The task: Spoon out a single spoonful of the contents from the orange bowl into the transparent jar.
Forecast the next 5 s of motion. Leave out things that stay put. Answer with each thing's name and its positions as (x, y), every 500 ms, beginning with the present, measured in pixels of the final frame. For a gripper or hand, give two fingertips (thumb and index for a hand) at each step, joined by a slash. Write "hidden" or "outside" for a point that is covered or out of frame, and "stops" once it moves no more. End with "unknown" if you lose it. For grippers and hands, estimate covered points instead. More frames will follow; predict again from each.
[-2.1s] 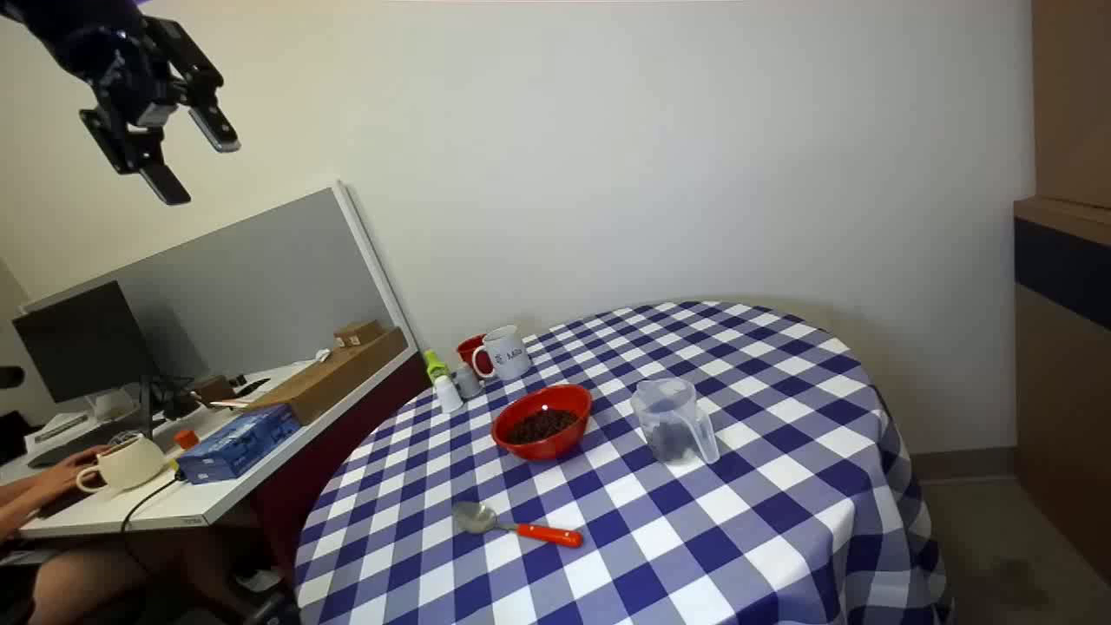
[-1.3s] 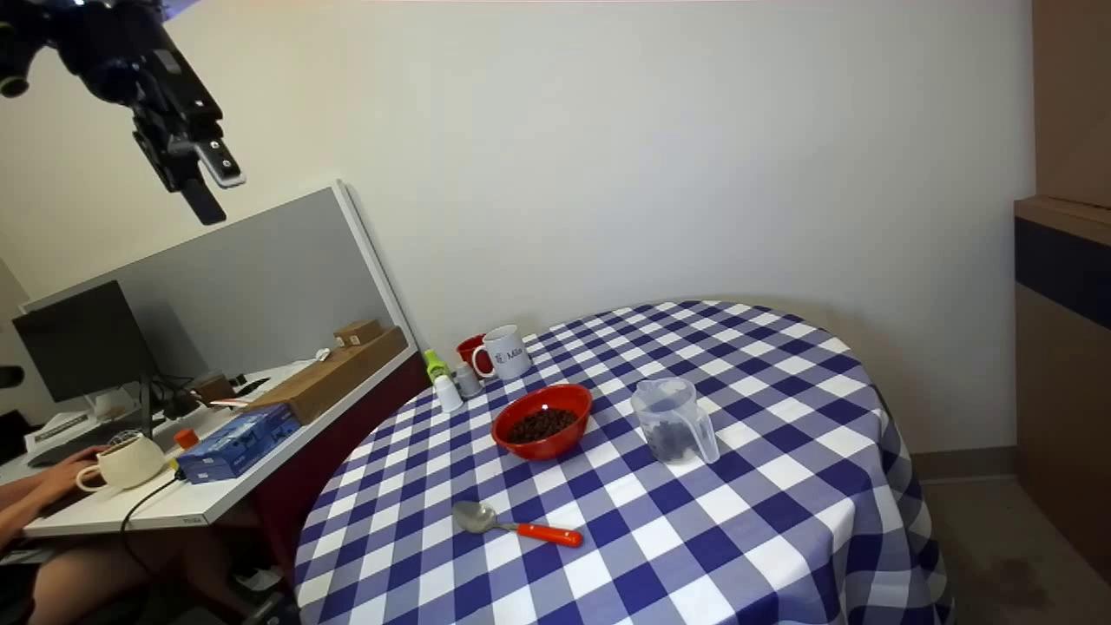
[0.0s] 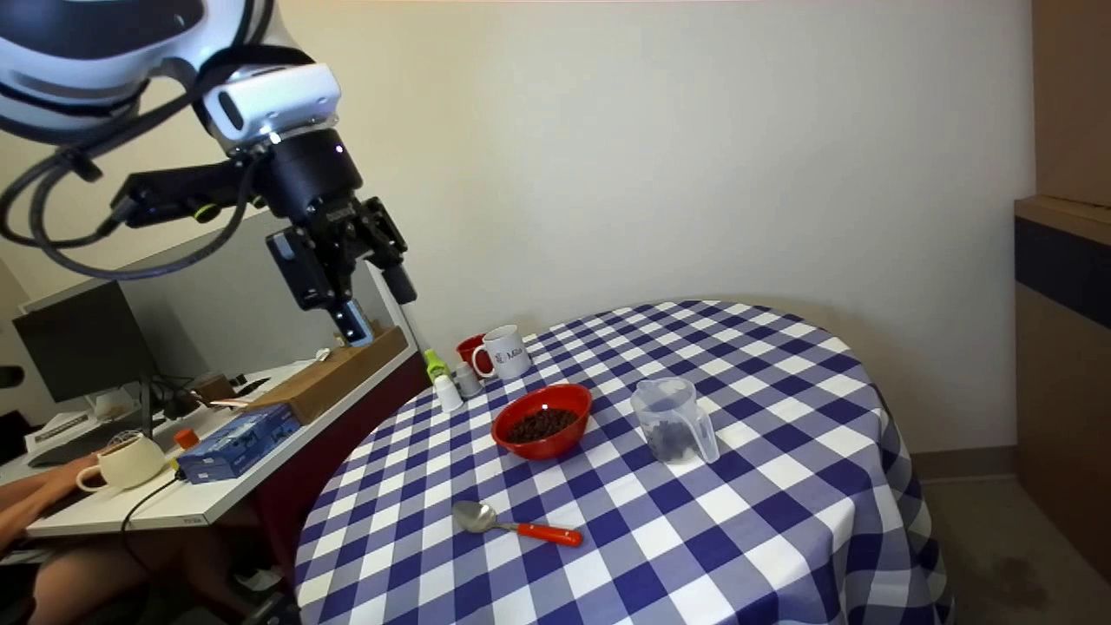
metal spoon with orange handle: (512, 526) (512, 526) (512, 526) (512, 526) (512, 526) (512, 526) (510, 524) (507, 517) (516, 510) (527, 502) (530, 502)
gripper: (372, 340)/(411, 303) (447, 392)/(493, 340) (460, 462)/(519, 407) (467, 494)/(522, 442) (501, 514)/(543, 465) (545, 545)/(578, 500) (560, 550)/(576, 529) (563, 542)/(564, 541) (557, 547)/(570, 530) (549, 552)/(577, 516) (581, 538)/(591, 524)

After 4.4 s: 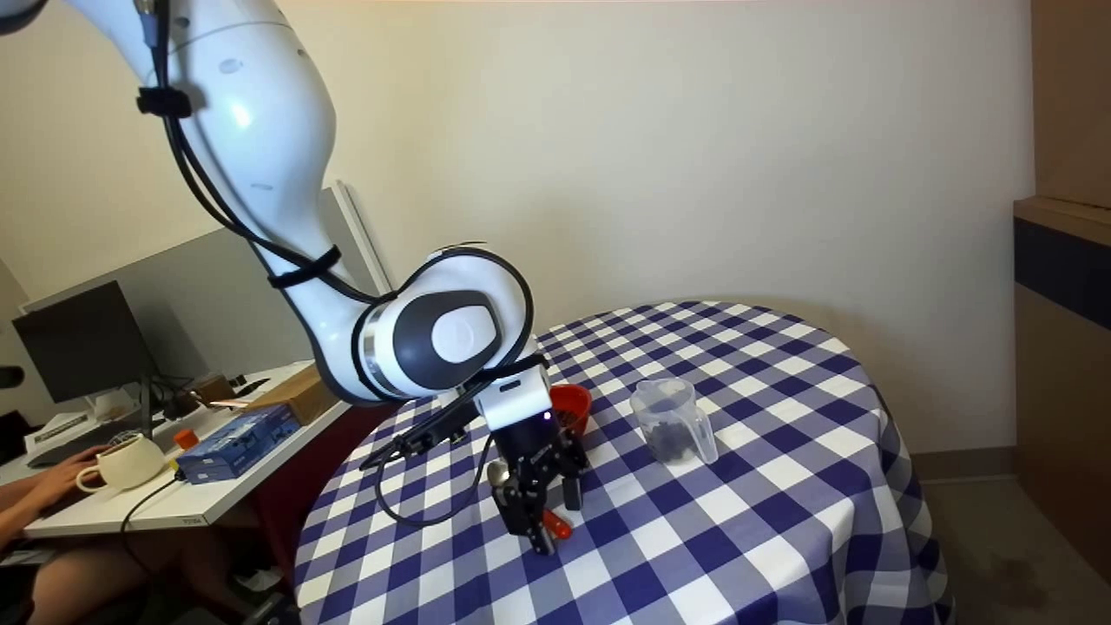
metal spoon with orange handle: (526, 502) (530, 502) (533, 502) (533, 502) (533, 502) (534, 501) (539, 497) (524, 500) (490, 499) (500, 445) (515, 401)
gripper: (548, 553)/(576, 515) (577, 539)/(588, 523) (578, 542)/(594, 522) (561, 554)/(603, 505) (553, 553)/(605, 503) (533, 530)/(577, 494) (545, 509)/(559, 499) (542, 510)/(551, 501) (491, 526)/(500, 519) (504, 459)/(512, 451) (545, 399)/(551, 392)

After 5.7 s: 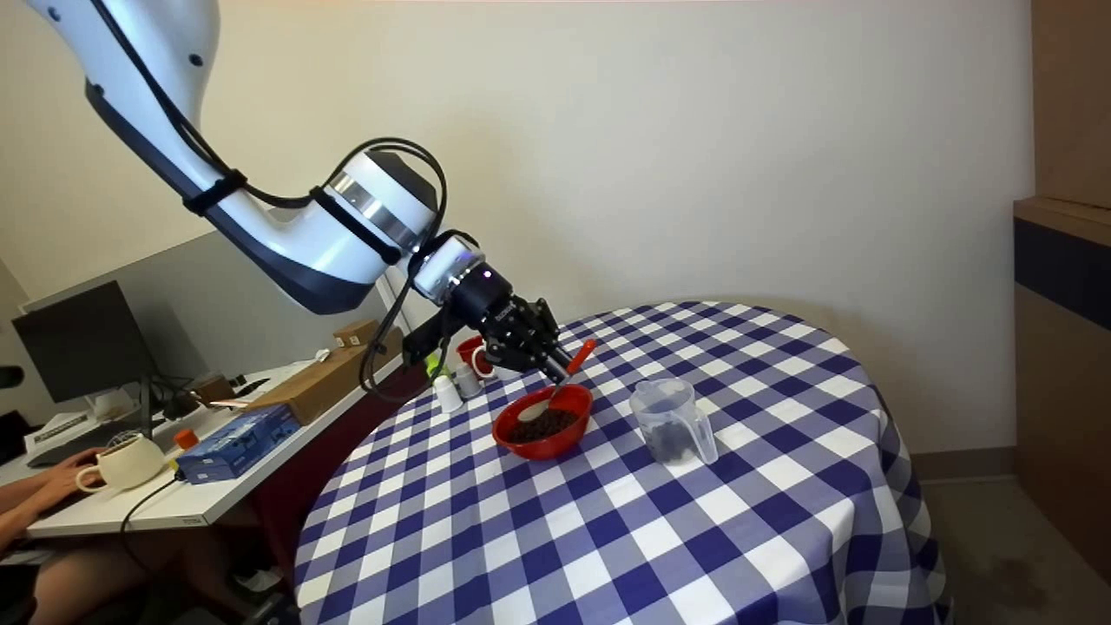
metal spoon with orange handle: (554, 385) (555, 390) (563, 390) (567, 397) (563, 405) (562, 415) (559, 419) (553, 419) (538, 424) (537, 424) (532, 417)
gripper: (568, 379)/(573, 372) (563, 384)/(568, 377) (576, 379)/(580, 372) (576, 389)/(580, 382) (569, 400)/(573, 393) (576, 419)/(582, 412) (580, 425)/(586, 417) (571, 424)/(578, 417) (555, 429)/(562, 422) stops

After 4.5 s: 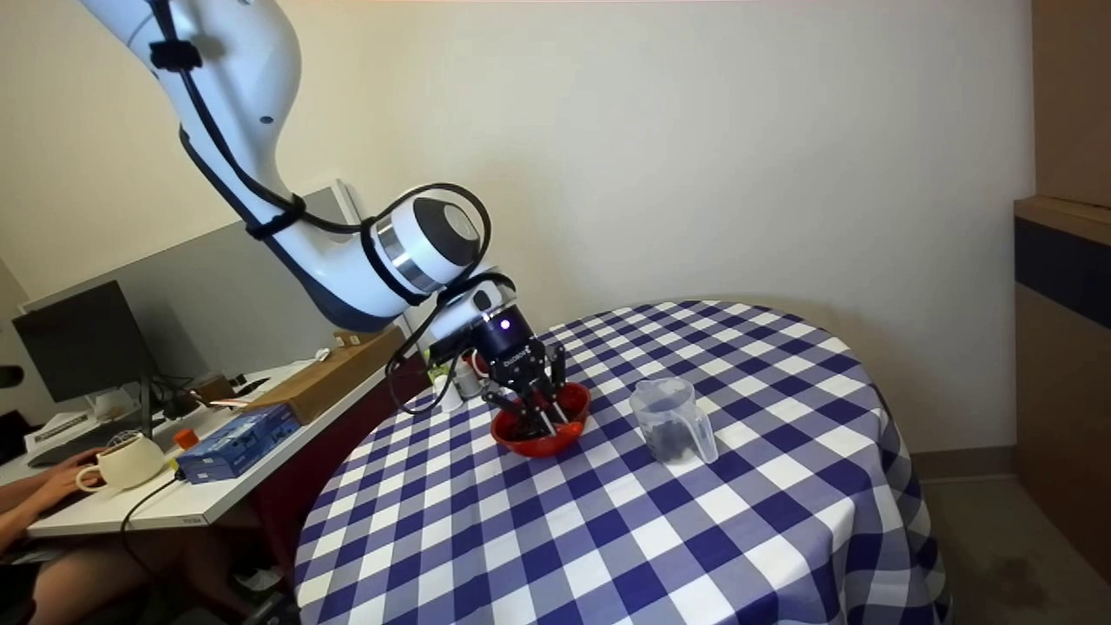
metal spoon with orange handle: (536, 424) (532, 416) (527, 409) (525, 401) (523, 393) (536, 382) (574, 379) (616, 381) (646, 373) (666, 370) (678, 372)
gripper: (555, 434)/(564, 427) (553, 431)/(563, 425) (542, 421)/(552, 414) (535, 411)/(546, 405) (536, 407)/(547, 401) (551, 393)/(562, 387) (584, 388)/(596, 382) (626, 394)/(640, 387) (656, 388)/(670, 381) (677, 381)/(690, 375) (689, 395)/(702, 389)

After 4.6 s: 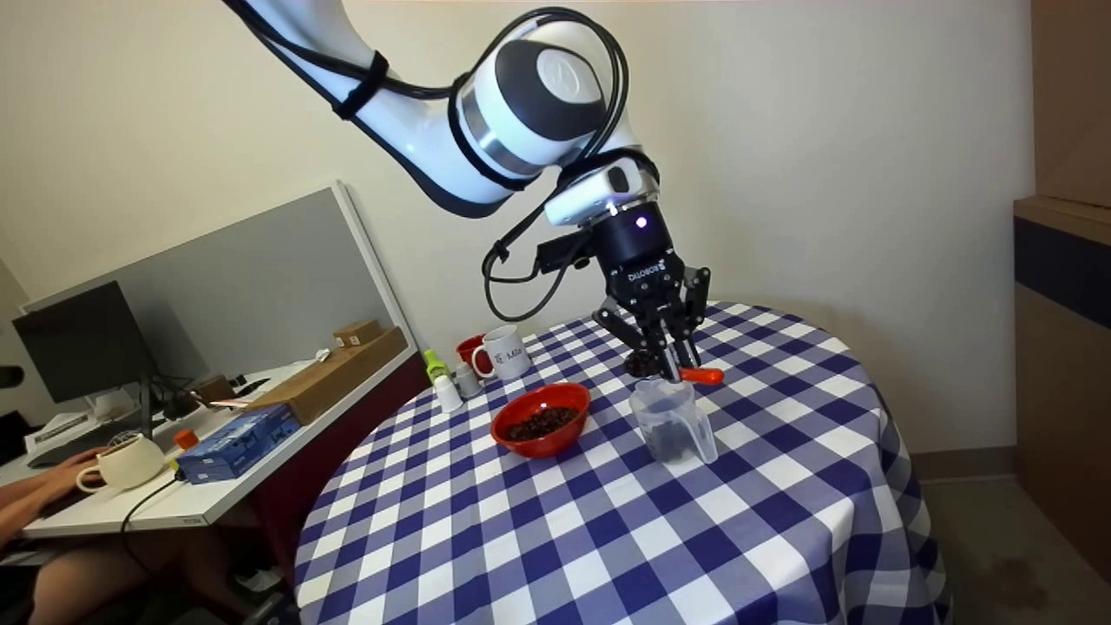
metal spoon with orange handle: (670, 370) (681, 373) (691, 376) (700, 378) (698, 373) (698, 367) (697, 358) (698, 349) (701, 340) (701, 319) (693, 312)
gripper: (681, 384)/(694, 377) (691, 396)/(704, 390) (705, 386)/(716, 379) (714, 385)/(724, 378) (712, 376)/(722, 368) (712, 369)/(720, 362) (711, 352)/(719, 344) (716, 336)/(723, 328) (717, 324)/(724, 317) (712, 303)/(718, 297) (703, 295)/(709, 289)

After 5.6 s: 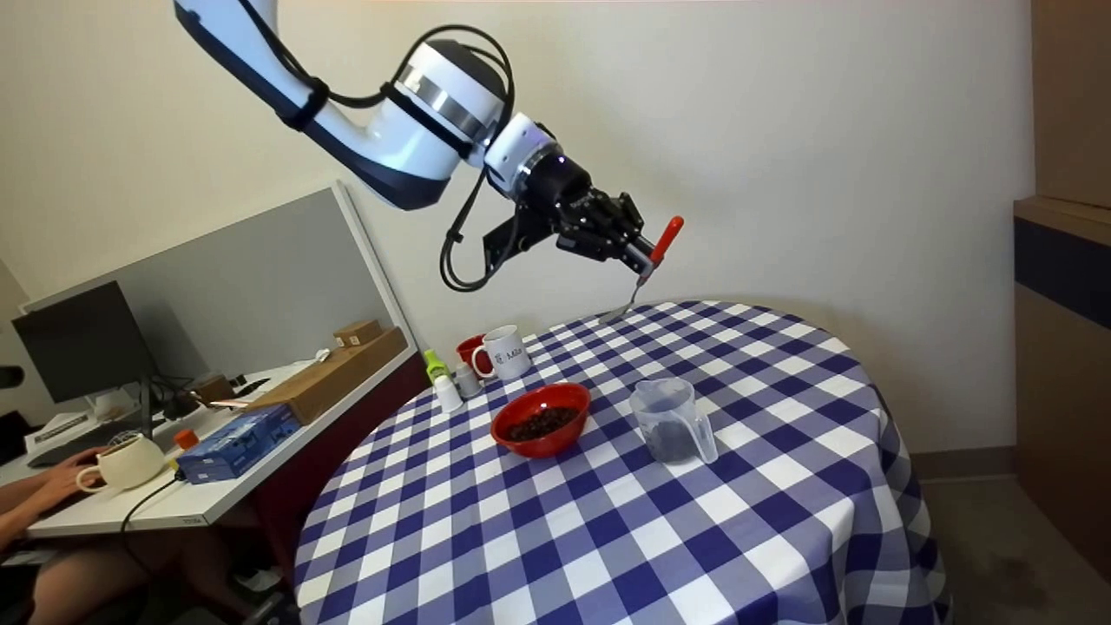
metal spoon with orange handle: (641, 278) (551, 337) (491, 421) (499, 487) (512, 510) stops
person's hand: (80, 476)/(101, 451) (80, 476)/(101, 451) (80, 476)/(101, 451) (80, 476)/(101, 451) (80, 476)/(101, 451) (80, 476)/(101, 451) (79, 476)/(100, 453) (76, 479)/(96, 459) (66, 486)/(85, 470) (57, 491)/(76, 477) (57, 491)/(76, 477)
gripper: (655, 269)/(662, 263) (569, 333)/(577, 327) (504, 427)/(510, 419) (520, 495)/(526, 486) (534, 524)/(541, 515) (530, 529)/(537, 521) (513, 536)/(538, 507) (468, 499)/(497, 453) (429, 398)/(444, 374) (383, 219)/(374, 233) (363, 201)/(332, 208)

